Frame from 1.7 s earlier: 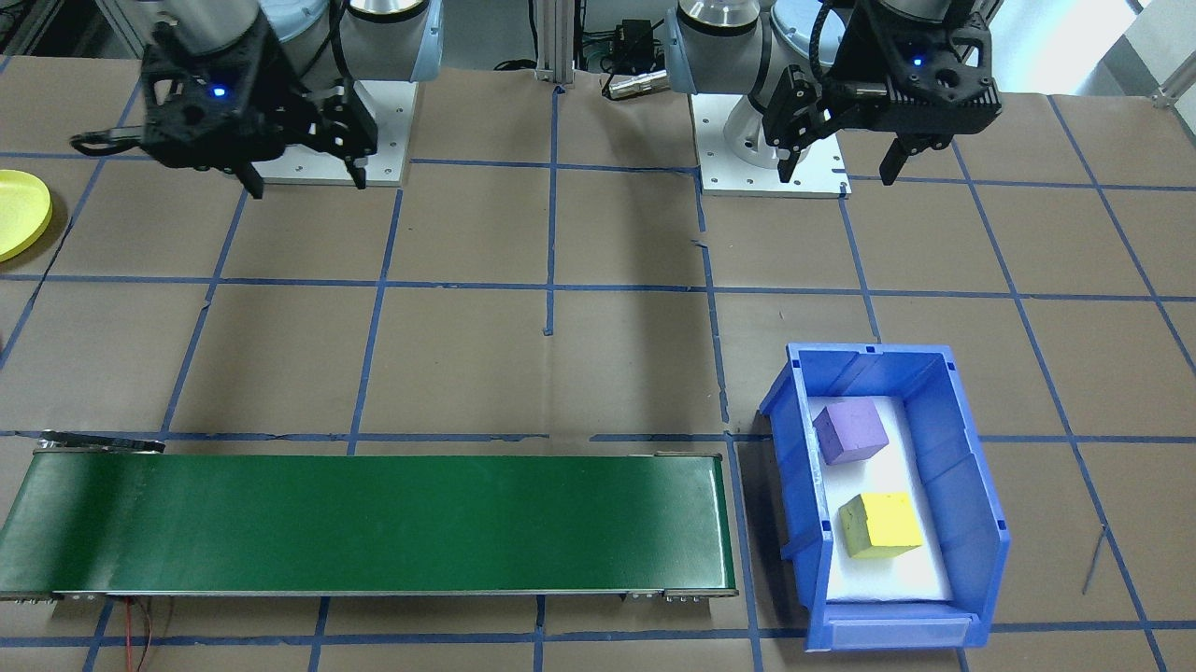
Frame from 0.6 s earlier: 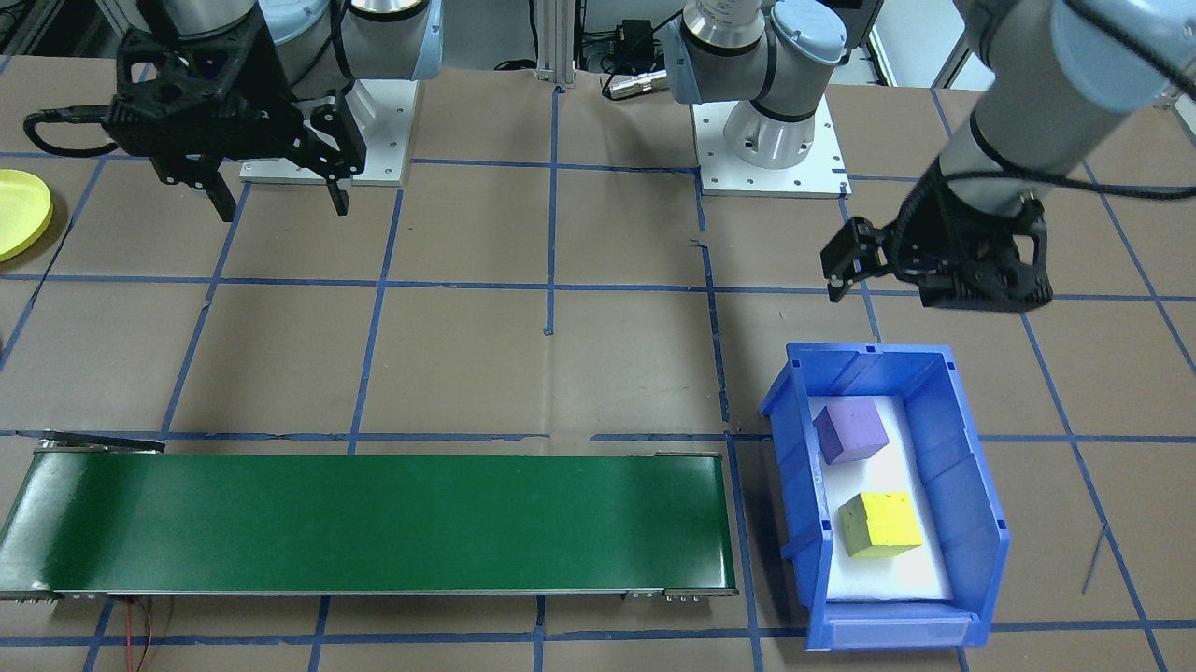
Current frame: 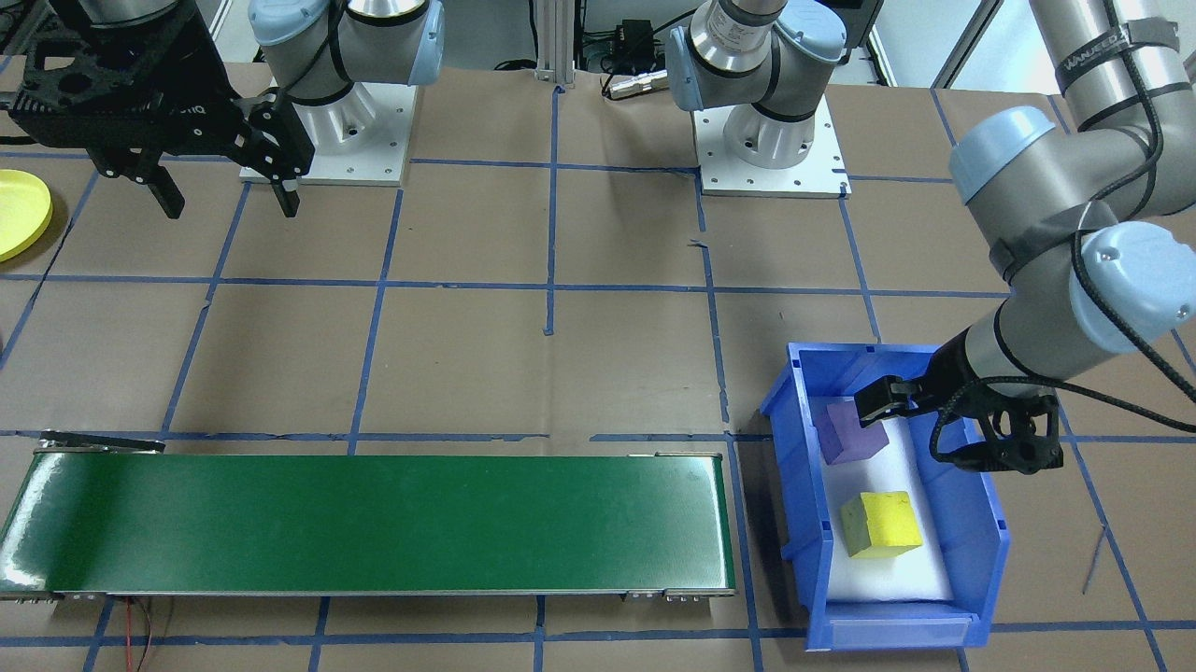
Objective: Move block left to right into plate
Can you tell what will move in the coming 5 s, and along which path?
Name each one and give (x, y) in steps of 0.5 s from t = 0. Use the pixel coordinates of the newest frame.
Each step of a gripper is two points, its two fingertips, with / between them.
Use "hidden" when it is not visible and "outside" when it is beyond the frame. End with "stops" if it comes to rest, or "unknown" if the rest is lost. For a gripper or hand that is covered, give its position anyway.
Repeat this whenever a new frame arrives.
purple block: (850, 431) (850, 431) (855, 431) (872, 429) (856, 441) (756, 490) (709, 501) (671, 507) (638, 510) (609, 510) (582, 510)
left gripper: (176, 217)/(291, 215) (178, 214)/(294, 212) (180, 213)/(296, 211) (182, 213)/(296, 211) (183, 213)/(297, 211) (185, 213)/(299, 211) (184, 214)/(298, 212) (183, 214)/(297, 212) (179, 215)/(294, 213) (166, 217)/(282, 213) (113, 218)/(224, 218)
right gripper: (861, 413)/(940, 427) (840, 423)/(904, 436) (829, 429)/(884, 441) (845, 423)/(905, 435) (827, 433)/(890, 446) (725, 487)/(787, 498) (683, 487)/(743, 501) (651, 478)/(710, 495) (715, 467)/(780, 481) (833, 460)/(908, 467) (842, 488)/(910, 495)

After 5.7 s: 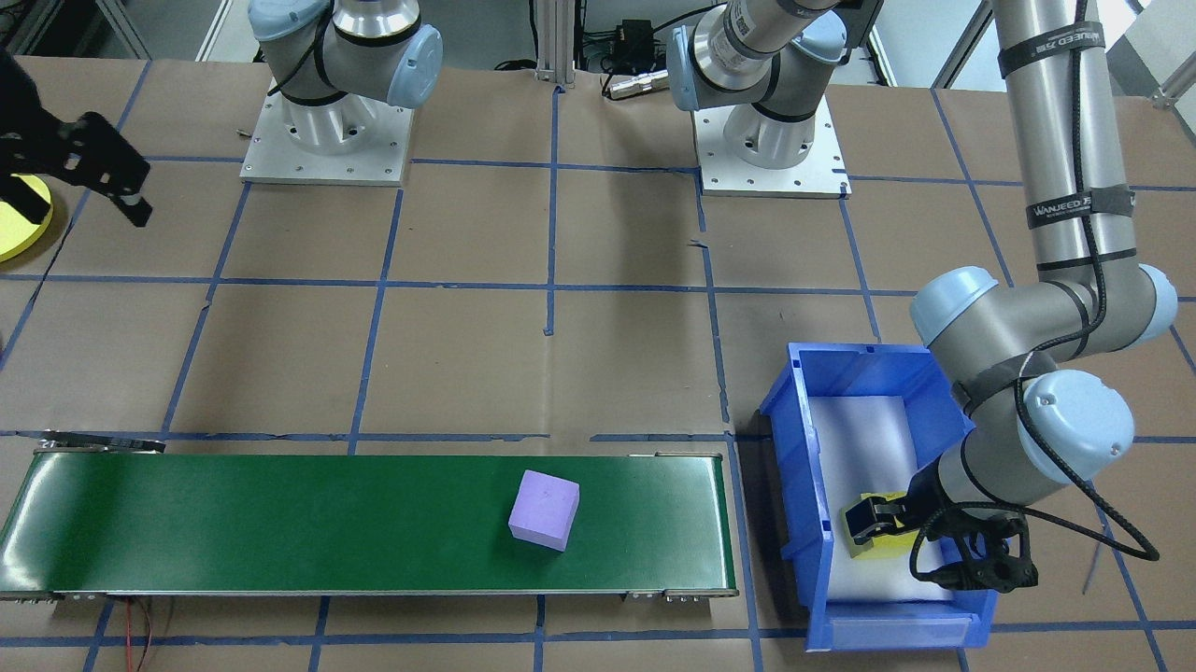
purple block: (544, 510) (515, 510) (486, 510) (456, 510) (427, 510) (397, 510) (367, 510) (337, 510) (307, 510) (277, 510) (253, 509)
yellow block: (880, 525) (868, 500) (856, 476) (779, 492) (702, 507) (663, 511) (640, 510) (612, 510) (583, 510) (554, 510) (523, 510)
left gripper: (37, 220)/(142, 224) outside outside outside (15, 375)/(82, 371) (18, 394)/(74, 392) (21, 420)/(61, 420) (67, 445)/(98, 449) (130, 470)/(154, 479) (193, 495)/(211, 509) (212, 498)/(229, 515)
right gripper: (854, 528)/(912, 536) (840, 497)/(902, 506) (826, 465)/(891, 476) (747, 484)/(811, 496) (667, 502)/(731, 515) (666, 454)/(743, 465) (696, 380)/(792, 386) (724, 311)/(823, 315) (751, 244)/(848, 247) (777, 177)/(873, 180) (781, 168)/(876, 171)

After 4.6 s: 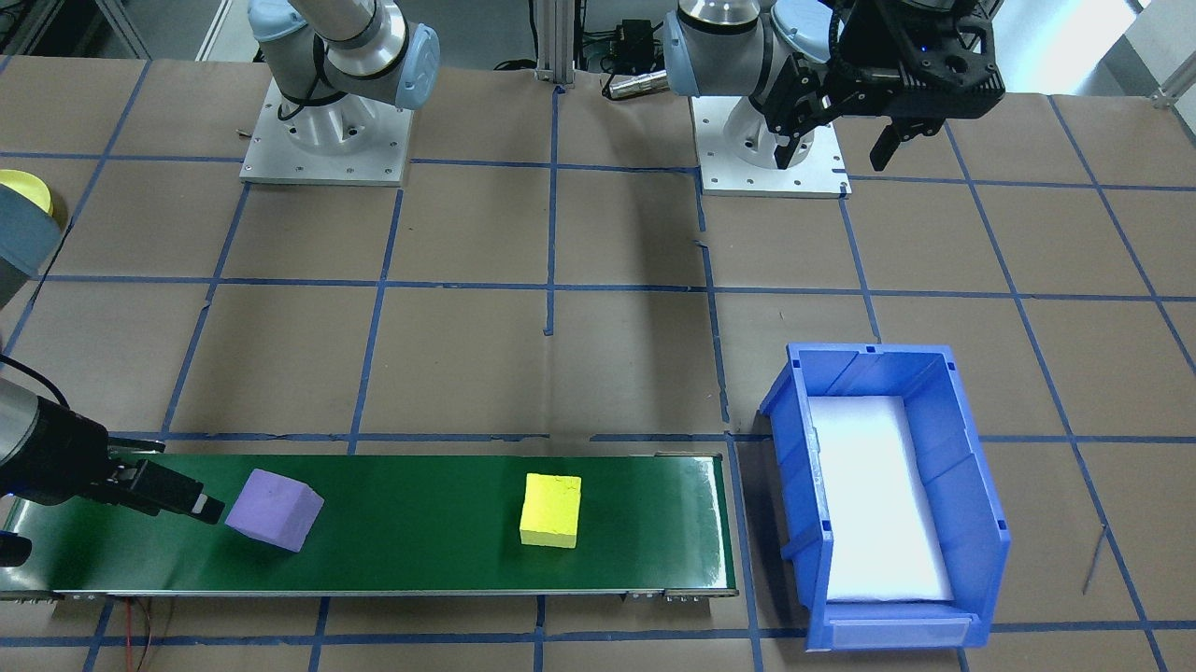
purple block: (273, 510) (250, 509) (226, 508) (160, 499) (71, 485) hidden hidden hidden hidden hidden hidden
yellow block: (549, 510) (519, 510) (488, 510) (458, 510) (429, 510) (398, 510) (368, 510) (339, 510) (310, 510) (282, 510) (252, 510)
left gripper: (202, 498)/(219, 513) (214, 498)/(230, 515) (225, 497)/(242, 516) (181, 487)/(197, 508) (97, 470)/(110, 493) outside outside outside outside outside outside

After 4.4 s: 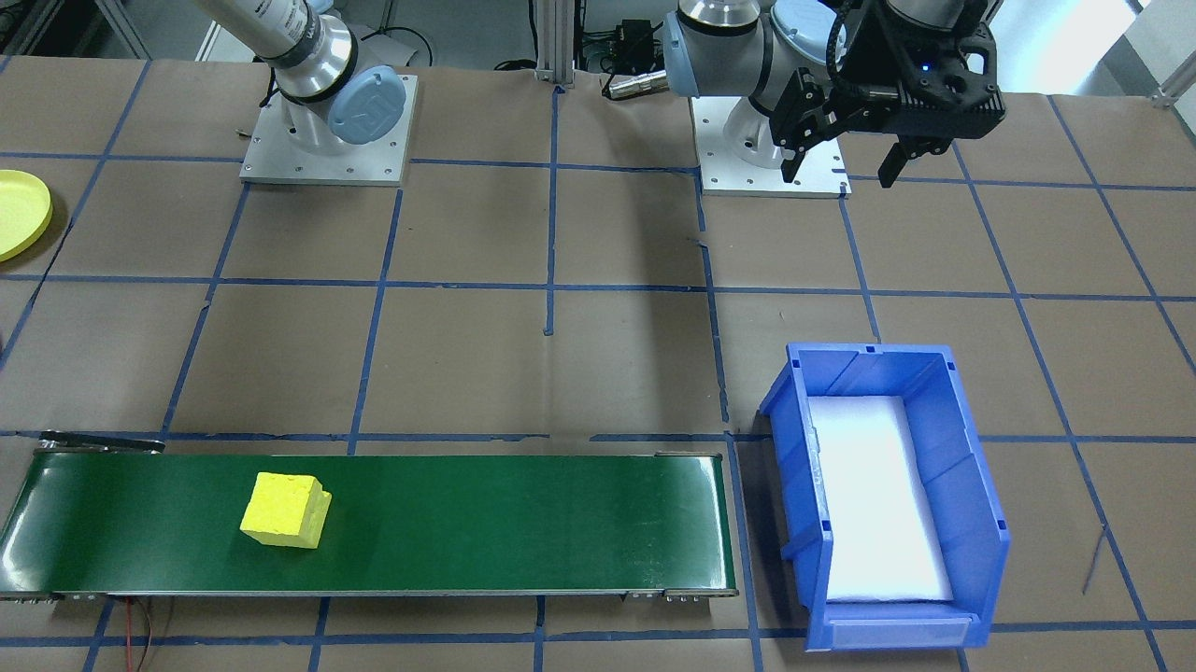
yellow block: (286, 510) (256, 510) (226, 510) (194, 509) (151, 507) (109, 504) hidden hidden hidden hidden hidden
left gripper: outside outside outside (180, 482)/(195, 504) (160, 482)/(172, 502) (139, 482)/(149, 500) outside outside outside outside outside

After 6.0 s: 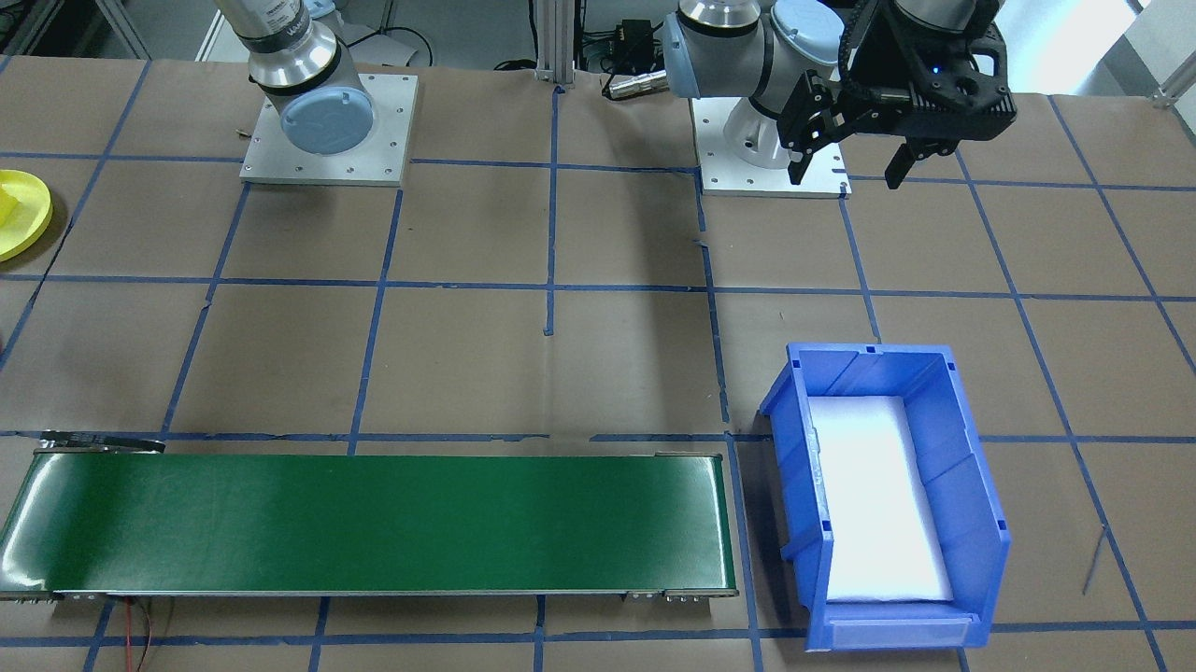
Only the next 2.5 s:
left gripper: outside outside outside (148, 246)/(260, 254) (194, 231)/(304, 239) (239, 216)/(348, 225)

